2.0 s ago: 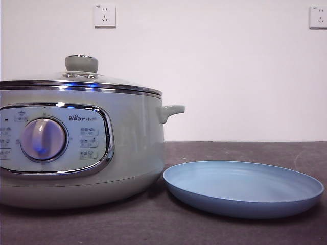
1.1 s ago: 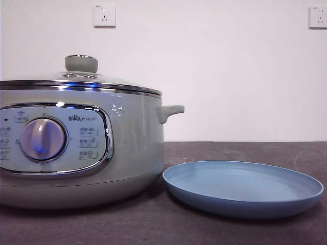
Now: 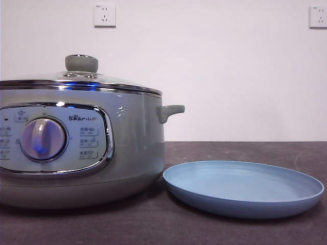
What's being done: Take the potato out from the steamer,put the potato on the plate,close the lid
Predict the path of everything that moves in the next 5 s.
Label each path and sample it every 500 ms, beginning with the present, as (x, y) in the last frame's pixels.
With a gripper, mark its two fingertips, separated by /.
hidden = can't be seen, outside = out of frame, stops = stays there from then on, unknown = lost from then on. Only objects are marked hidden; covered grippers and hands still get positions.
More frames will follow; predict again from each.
glass steamer lid with grey knob: (81, 79) (81, 79) (81, 79) (81, 79) (81, 79) (81, 79) (83, 59) (83, 8) hidden hidden hidden
left gripper: outside outside (62, 12)/(89, 0) (69, 42)/(100, 28) (68, 65)/(103, 56) (72, 70)/(98, 67) (75, 43)/(101, 43) outside outside outside outside
right gripper: outside outside outside outside outside outside outside outside outside (88, 27)/(128, 32) (66, 85)/(107, 96)

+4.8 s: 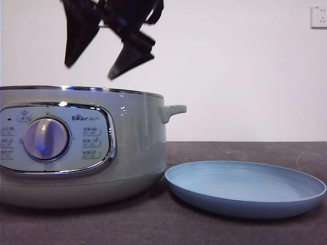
glass steamer lid with grey knob: hidden hidden hidden hidden hidden hidden hidden hidden hidden (87, 10) (85, 42)
brown potato: hidden hidden hidden hidden (261, 24) (251, 114) (241, 172) (244, 173) (251, 170) stops
right gripper: (67, 66)/(110, 78) (63, 116)/(101, 124) (76, 107)/(101, 106) outside outside (233, 104)/(259, 99) (221, 159)/(248, 155) (215, 148)/(251, 146) (204, 110)/(251, 116) outside outside

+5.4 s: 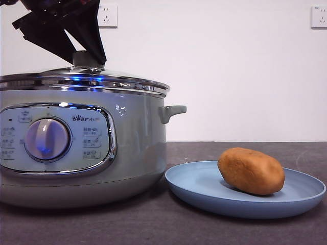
left gripper: (80, 65)/(104, 63) (75, 66)/(100, 65) (72, 68)/(97, 67) (71, 68)/(96, 67) (71, 69)/(97, 68) (69, 60)/(100, 58) (70, 21)/(100, 14) outside outside outside outside

